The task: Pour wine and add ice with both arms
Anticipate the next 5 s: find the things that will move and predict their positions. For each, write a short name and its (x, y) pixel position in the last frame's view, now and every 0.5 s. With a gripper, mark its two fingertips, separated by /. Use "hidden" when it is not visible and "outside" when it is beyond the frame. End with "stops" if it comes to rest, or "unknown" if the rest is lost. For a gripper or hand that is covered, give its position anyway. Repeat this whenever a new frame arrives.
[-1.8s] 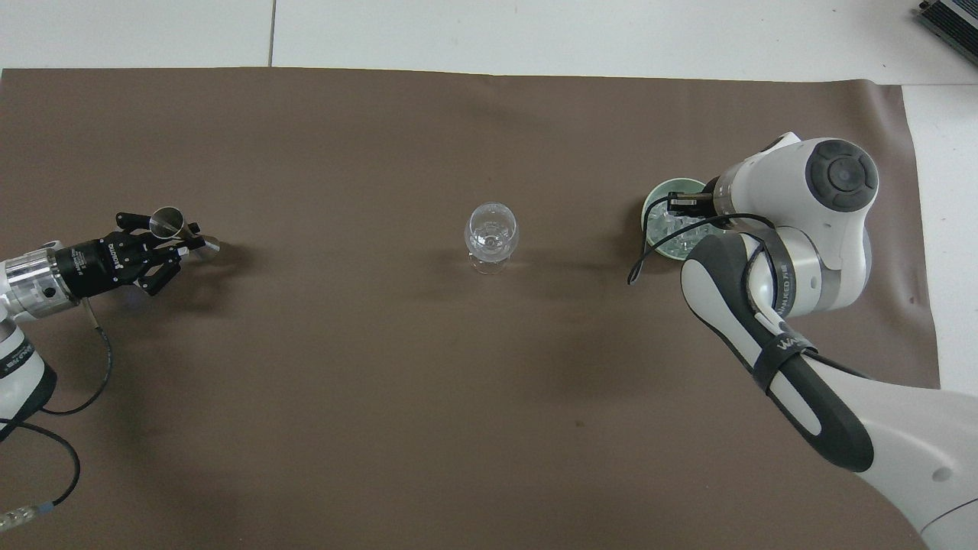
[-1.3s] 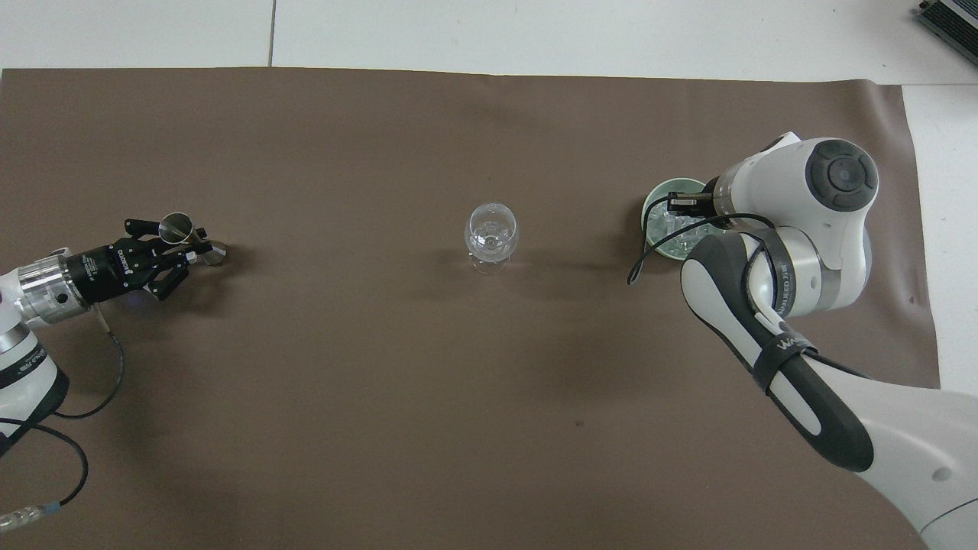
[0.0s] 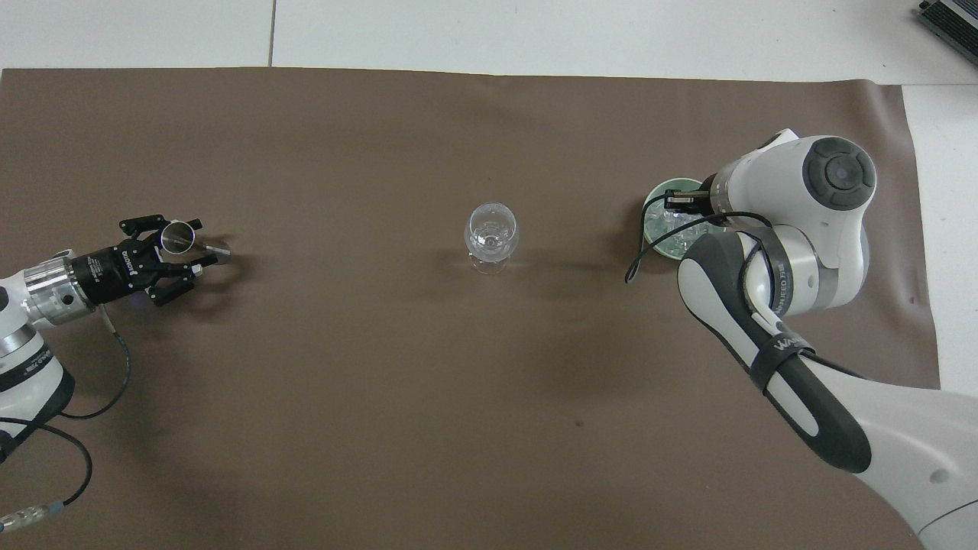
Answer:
clear ice cube: hidden (698, 173) (673, 141) (618, 127) (569, 120) (527, 131) (501, 150) (493, 178) (493, 205) (495, 217) (495, 219)
robot's left gripper: (190, 225)/(206, 274) (156, 230)/(160, 285) (108, 216)/(99, 275) (77, 198)/(54, 253) (91, 166)/(49, 215) (103, 156)/(47, 198) (116, 187)/(39, 206) (139, 231)/(55, 234) (145, 242)/(63, 244) (127, 249)/(40, 247) (112, 248)/(23, 248)
robot's right gripper: (695, 197)/(677, 196) (712, 157)/(693, 155) (689, 135)/(670, 128) (633, 128)/(616, 115) (577, 119)/(562, 102) (536, 134)/(520, 119) (506, 158)/(488, 144) (509, 182)/(492, 168) (509, 205)/(492, 191) (513, 217)/(495, 203) (514, 221)/(497, 208)

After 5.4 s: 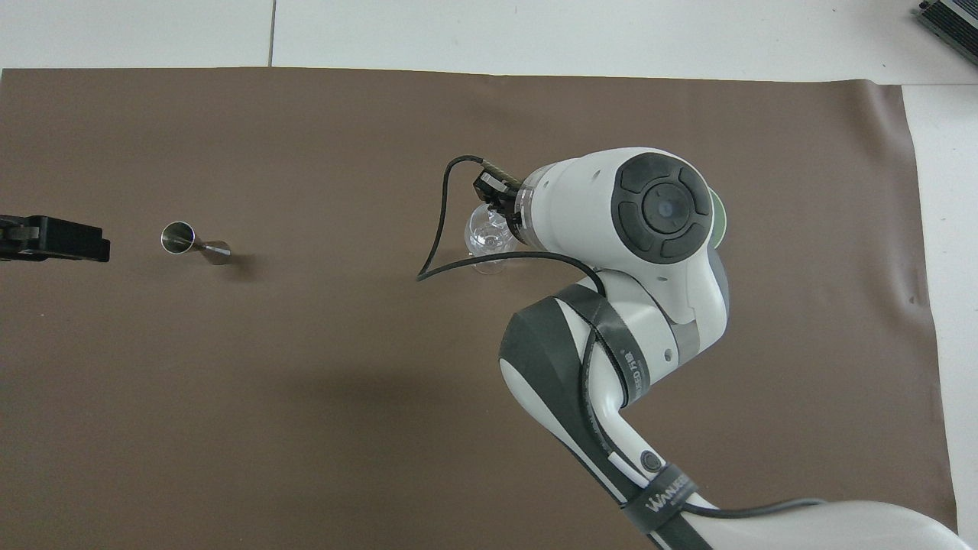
robot's right gripper: (512, 217)/(495, 204) (510, 212)/(493, 199) (496, 221)/(479, 208) (504, 219)/(487, 206) (505, 218)/(489, 205) (510, 222)/(485, 201) (528, 225)/(501, 205) (750, 220)/(699, 208) (895, 252)/(813, 247) (927, 254)/(846, 250) (930, 275)/(849, 272)

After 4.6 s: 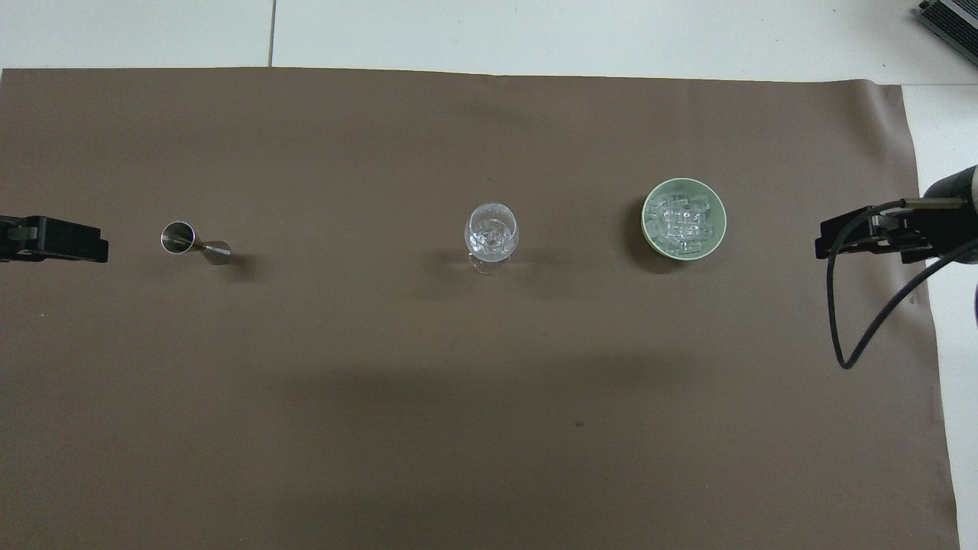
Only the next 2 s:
robot's right gripper: (926, 254)/(846, 250) (937, 284)/(855, 281) (951, 293)/(866, 291) (960, 289)/(875, 285) (965, 286)/(881, 281)

